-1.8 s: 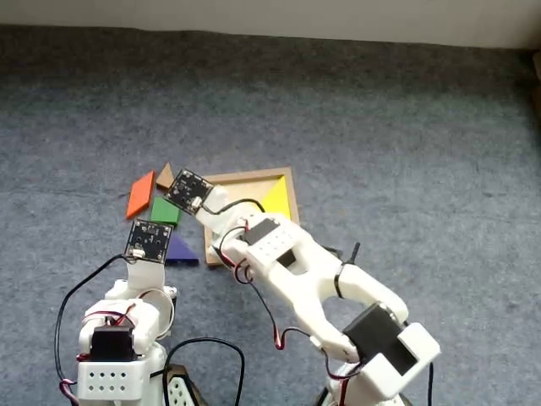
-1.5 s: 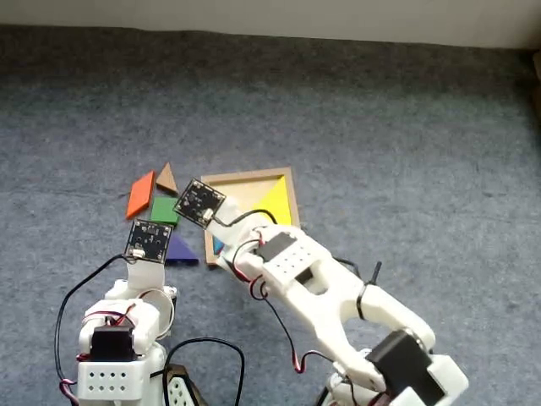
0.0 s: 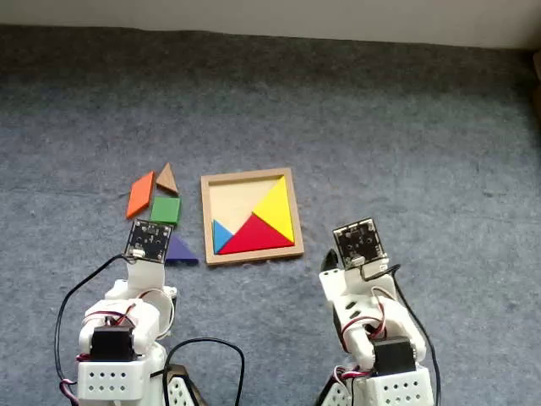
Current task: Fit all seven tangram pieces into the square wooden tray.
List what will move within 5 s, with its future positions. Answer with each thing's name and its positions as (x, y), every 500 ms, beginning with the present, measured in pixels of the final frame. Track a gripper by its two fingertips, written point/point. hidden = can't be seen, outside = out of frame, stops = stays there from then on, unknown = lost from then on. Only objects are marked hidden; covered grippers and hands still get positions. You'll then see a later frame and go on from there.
green square piece: (166, 211) (166, 211) (166, 211) (166, 211) (166, 211) (166, 211) (166, 211) (166, 211) (166, 212) (168, 214) (179, 212)
left gripper: (144, 264)/(152, 265) (146, 264)/(154, 265) (148, 263)/(157, 264) (144, 251)/(152, 254) (136, 230)/(149, 237) (137, 222)/(161, 231) (139, 212)/(174, 224) (145, 207)/(181, 216) (149, 208)/(183, 220) (152, 209)/(182, 224) (164, 207)/(193, 223)

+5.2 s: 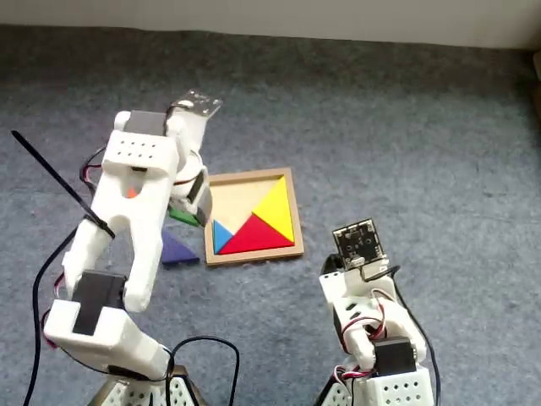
green square piece: (187, 211) hidden hidden (231, 221) (232, 223) (232, 223) (235, 220) (237, 219) (234, 225) stops
small blue triangle: (221, 236) (221, 236) (221, 236) (224, 244) stops
left gripper: (172, 206)/(201, 222) (219, 220)/(248, 239) (214, 213)/(242, 228) (214, 219)/(241, 236) (215, 218)/(242, 235) (199, 207)/(228, 221) (201, 209)/(229, 223) (209, 217)/(237, 230) (195, 220)/(225, 232) (159, 203)/(195, 207) (147, 192)/(184, 192)

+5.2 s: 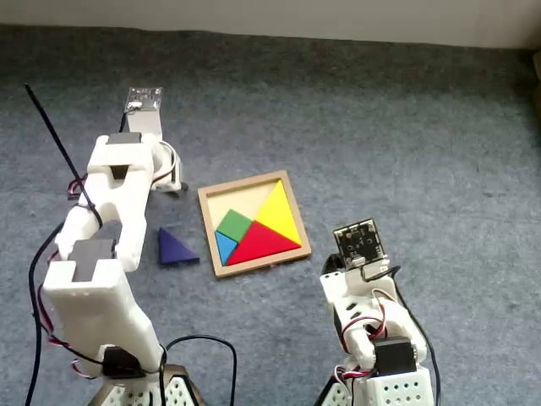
small tan triangle: (167, 181) (168, 181) (178, 192) (189, 204) hidden hidden (231, 226) (231, 225) (231, 224) (237, 230) (246, 240)
left gripper: (149, 189)/(185, 188) (154, 183)/(184, 184) (165, 192)/(193, 195) (176, 202)/(201, 206) (204, 212)/(226, 220) (220, 216)/(240, 227) (217, 219)/(242, 233) (197, 215)/(224, 229) (189, 210)/(216, 223) (202, 218)/(227, 230) (219, 233)/(240, 245)

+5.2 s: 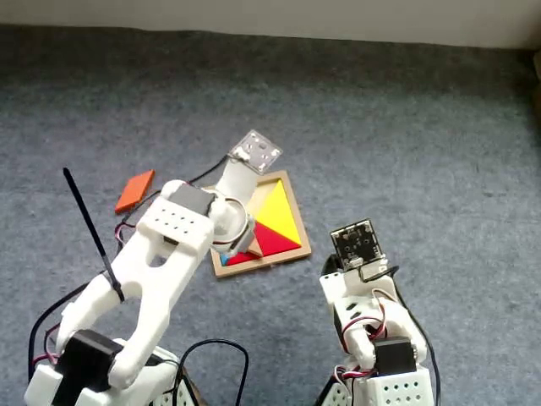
small tan triangle: (249, 244) (251, 234) (253, 224) (249, 224) (245, 224) (243, 223) (243, 217) (245, 216) (249, 216) stops
left gripper: (226, 239)/(245, 250) (227, 230)/(248, 240) (228, 219)/(248, 231) (225, 220)/(245, 233) (221, 220)/(243, 236) (203, 220)/(227, 236) (204, 212)/(227, 224) (207, 209)/(231, 220) (217, 206)/(241, 214) (219, 206)/(243, 213) (213, 209)/(237, 216)

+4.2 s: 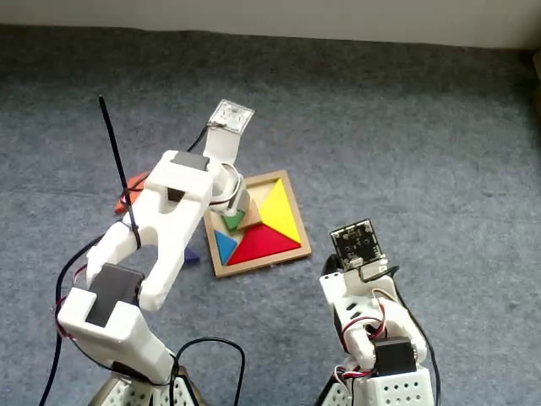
small tan triangle: (251, 217) (251, 217) (251, 217) (251, 217) (250, 217) (248, 214) (248, 214) (248, 214) (248, 208) (249, 200) (250, 200)
left gripper: (222, 205)/(246, 211) (217, 208)/(240, 214) (211, 210)/(235, 217) (207, 211)/(230, 217) (202, 212)/(226, 218) (198, 217)/(221, 225) (215, 225)/(238, 234) (222, 227)/(244, 238) (216, 215)/(240, 222) (209, 199)/(232, 203) (216, 198)/(240, 203)

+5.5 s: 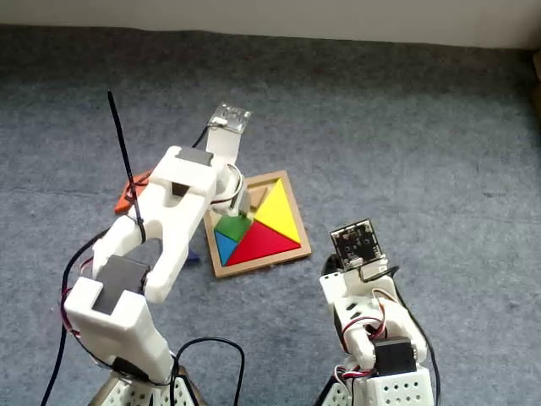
small tan triangle: (254, 198) (255, 197) (256, 197) (255, 201) (250, 208) stops
left gripper: (223, 207)/(247, 213) (225, 199)/(248, 204) (228, 195)/(251, 200) (228, 201)/(252, 206) (223, 207)/(247, 212) (190, 200)/(215, 203) (135, 198)/(164, 196) (125, 197)/(152, 195) (129, 195)/(149, 195) (132, 197)/(150, 197) (134, 199)/(151, 200)

